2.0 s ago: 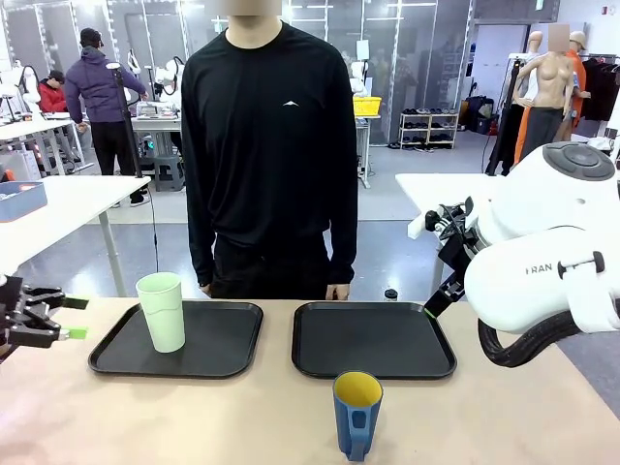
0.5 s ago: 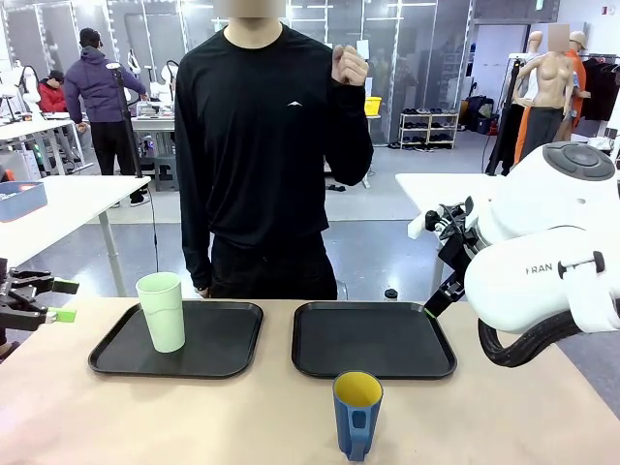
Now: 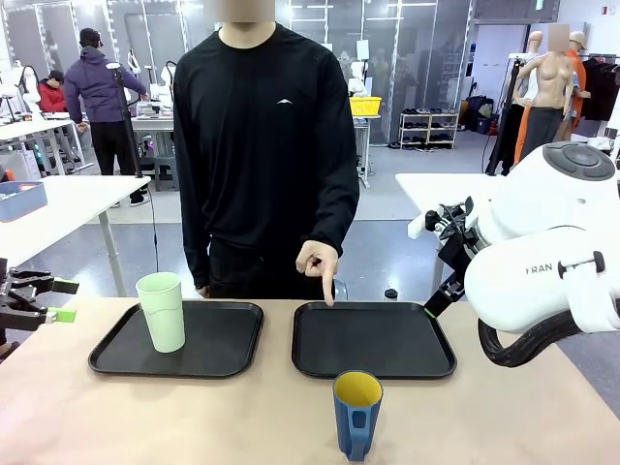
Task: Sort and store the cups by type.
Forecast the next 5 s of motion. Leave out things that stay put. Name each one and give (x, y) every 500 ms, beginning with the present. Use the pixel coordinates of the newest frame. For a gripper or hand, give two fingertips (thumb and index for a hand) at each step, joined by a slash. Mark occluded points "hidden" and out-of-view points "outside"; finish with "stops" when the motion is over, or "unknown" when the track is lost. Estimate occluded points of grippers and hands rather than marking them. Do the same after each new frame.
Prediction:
hand on the left: (211, 301)/(208, 310) (201, 303)/(198, 312) (191, 305)/(188, 315) (204, 304)/(202, 313) (207, 305)/(205, 313) stops
hand on the right: (311, 273)/(330, 305) (306, 271)/(328, 303) (300, 269)/(326, 300) (312, 277)/(336, 309) (317, 277)/(340, 310) (318, 276)/(341, 309) (317, 277)/(340, 310) (318, 278)/(339, 312) (318, 280)/(340, 314) (316, 282)/(337, 317) (317, 283)/(337, 318)
robot's right gripper: (461, 284)/(431, 311) (461, 284)/(431, 311) (451, 290)/(425, 320) (462, 301)/(444, 337) (470, 312)/(452, 347) (469, 310)/(451, 345) (446, 319)/(433, 354) (416, 342)/(414, 379) (430, 375)/(440, 414) (409, 374)/(415, 415) (399, 390)/(409, 433)

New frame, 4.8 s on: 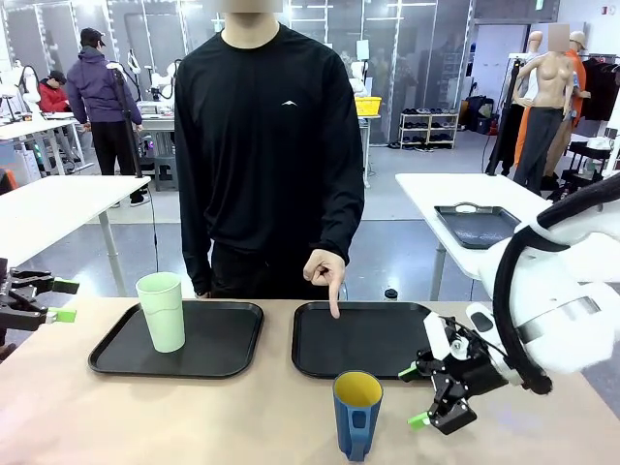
robot's right gripper: (402, 382)/(410, 423) (399, 390)/(409, 433) (387, 394)/(398, 437) (365, 402)/(381, 447) (354, 384)/(370, 428) (349, 371)/(364, 413) (347, 386)/(363, 428) (345, 396)/(360, 437) (337, 396)/(353, 435) (333, 408)/(345, 436) (333, 406)/(345, 437)

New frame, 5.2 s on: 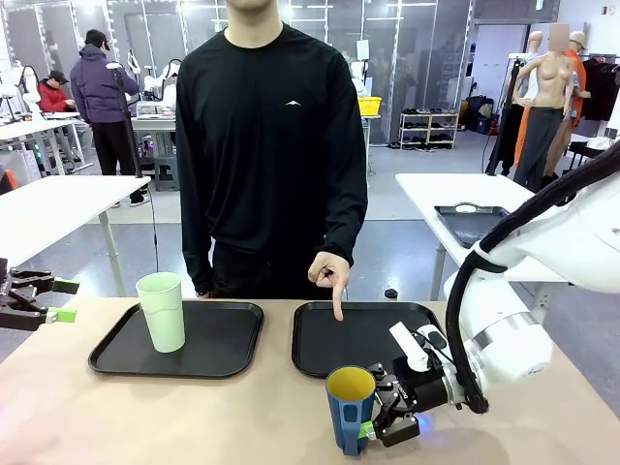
blue mug with yellow interior: (351, 408) (364, 366) (377, 323) (380, 306) (379, 309) (378, 314) (377, 318) (377, 321) stops
hand on the right: (320, 285)/(341, 321) (327, 288)/(341, 307) (335, 292)/(340, 293) stops
robot's right gripper: (334, 402)/(347, 433) (340, 365)/(352, 398) (363, 320)/(370, 349) (368, 304)/(372, 328) (366, 307)/(370, 332) (364, 305)/(368, 327) (364, 314)/(367, 334) (367, 315)/(370, 338) (369, 315)/(374, 339) (391, 319)/(398, 342) (422, 321)/(429, 343)

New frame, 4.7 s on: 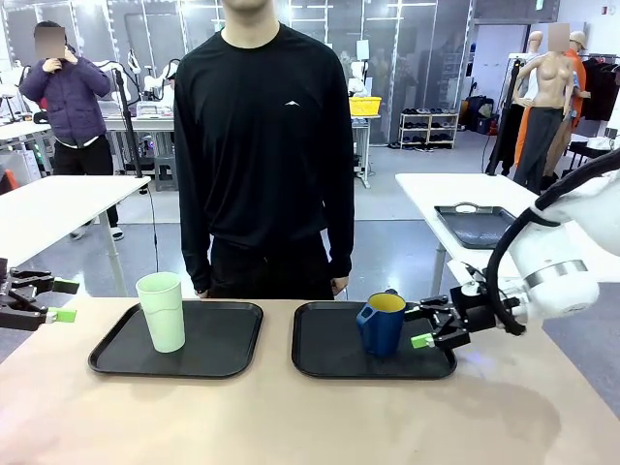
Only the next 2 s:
robot's right gripper: (405, 320)/(413, 343) (430, 323)/(435, 345) stops

